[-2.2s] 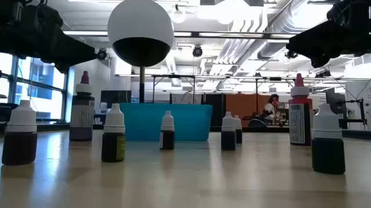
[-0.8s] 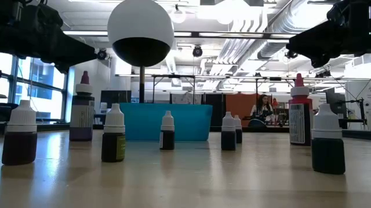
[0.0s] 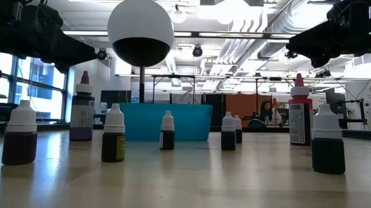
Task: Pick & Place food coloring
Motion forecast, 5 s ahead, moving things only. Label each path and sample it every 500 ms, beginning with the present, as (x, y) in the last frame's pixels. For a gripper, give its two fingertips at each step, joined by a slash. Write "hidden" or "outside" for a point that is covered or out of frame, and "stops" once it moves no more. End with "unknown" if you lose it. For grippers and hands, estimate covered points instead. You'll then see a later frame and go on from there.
large red food coloring bottle: (300, 111) (300, 111) (300, 111) (300, 111) (300, 111) (300, 111) (300, 111) (299, 111) (287, 110) (248, 111) (209, 112)
robot's left gripper: (96, 58)/(93, 54) (96, 58)/(93, 54) (96, 58)/(93, 54) (96, 58)/(93, 54) (96, 58)/(93, 54) (96, 58)/(94, 53) (98, 44)/(97, 38) (98, 43)/(98, 37) (98, 43)/(98, 37) (97, 41)/(97, 35) (96, 35)/(97, 29)
robot's right gripper: (289, 41)/(287, 45) (289, 41)/(287, 46) (289, 41)/(287, 45) (289, 41)/(287, 46) (289, 41)/(287, 45) (296, 22)/(289, 28) (290, 54)/(281, 60) (289, 76)/(280, 81) (279, 85)/(276, 86) (237, 24)/(237, 25) (176, 75)/(177, 76)

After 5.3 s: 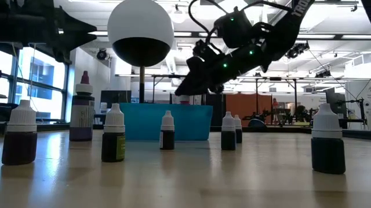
large purple food coloring bottle: (82, 108) (82, 108) (82, 108) (82, 108) (83, 108) (101, 109) (128, 110) (156, 112) (167, 112) stops
robot's left gripper: (96, 35)/(97, 29) (97, 36)/(97, 30) (100, 35)/(98, 28) (105, 73)/(101, 68) (102, 83)/(96, 78) (117, 57)/(116, 56) (156, 45)/(157, 44) (173, 91)/(175, 90) (174, 91)/(179, 90) (183, 52)/(186, 49) (155, 3)/outside
robot's right gripper: (175, 93)/(177, 93) (177, 94)/(181, 95) (182, 41)/(186, 45) (217, 12)/(219, 17) (218, 22)/(220, 27) (219, 25)/(221, 30) (220, 26)/(221, 30) (224, 34)/(225, 38) (224, 34)/(225, 38) (235, 52)/(233, 58) outside

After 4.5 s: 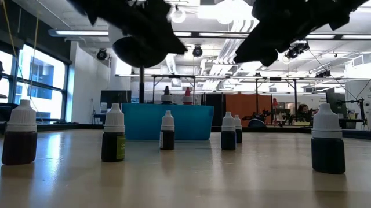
large blue food coloring bottle: hidden hidden hidden hidden hidden hidden (207, 49) (197, 92) (193, 112) stops
robot's left gripper: (183, 52)/(186, 49) (155, 3)/outside (153, 1)/outside (152, 0)/outside outside outside outside outside outside outside outside
robot's right gripper: (235, 52)/(233, 58) outside outside/(365, 2) outside outside outside (203, 31)/(203, 32) (188, 71)/(188, 72) (180, 77)/(183, 78) (171, 59)/(173, 60) (172, 62)/(174, 63)

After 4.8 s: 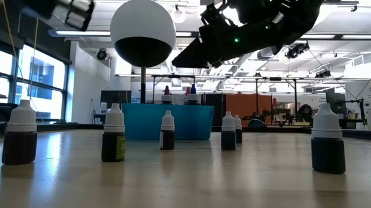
large black food coloring bottle: hidden hidden hidden hidden hidden hidden (15, 91) (89, 62) (158, 53) (166, 74) (175, 94)
robot's left gripper: outside (7, 4)/outside outside outside outside (2, 56)/outside (15, 56)/outside outside (173, 40)/(174, 38) (190, 78)/(191, 78) (189, 86)/(191, 86)
robot's right gripper: (172, 62)/(174, 63) (172, 62)/(174, 63) (171, 61)/(174, 63) (172, 61)/(174, 63) (172, 62)/(174, 63) (172, 62)/(174, 63) (172, 62)/(174, 63) (183, 36)/(184, 38) (219, 45)/(219, 47) (217, 43)/(218, 44) (217, 42)/(217, 43)

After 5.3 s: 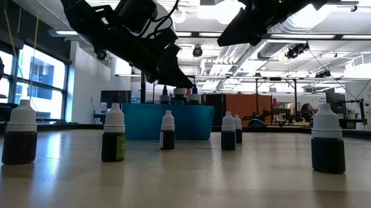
small white-capped dropper bottle: (237, 129) (237, 129) (237, 129) (242, 129) (246, 129) (250, 129) (252, 129) (250, 123) (231, 101) hidden hidden
robot's left gripper: (190, 85)/(192, 84) (192, 70)/(195, 68) (154, 21)/(152, 16) (135, 39)/(132, 35) (136, 43)/(134, 40) stops
robot's right gripper: (217, 42)/(217, 43) (217, 45)/(217, 47) (223, 79)/(220, 83) (236, 136)/(233, 136) (238, 140)/(236, 140) (242, 120)/(239, 121) (246, 134)/(244, 135) (250, 138)/(249, 138) (195, 86)/(195, 89) (183, 97)/(184, 97) (190, 112)/(192, 112)

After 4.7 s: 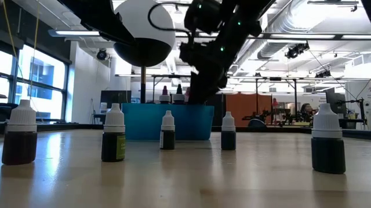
robot's left gripper: (136, 43)/(133, 40) (136, 44)/(133, 41) (90, 67)/(79, 61) (35, 86)/(18, 79) (33, 118)/(17, 118) (44, 117)/(29, 118) (39, 118)/(24, 119) (35, 119)/(19, 119) (19, 134)/(2, 136) (23, 137)/(6, 139) (20, 137)/(10, 139)
robot's right gripper: (189, 109)/(191, 109) (190, 112)/(192, 112) (184, 97)/(184, 98) (183, 96)/(183, 97) (182, 96)/(182, 96) (182, 96)/(182, 96) (182, 95)/(182, 96) (182, 95)/(182, 96) (182, 95)/(182, 96) (182, 95)/(182, 96) (186, 97)/(186, 98)

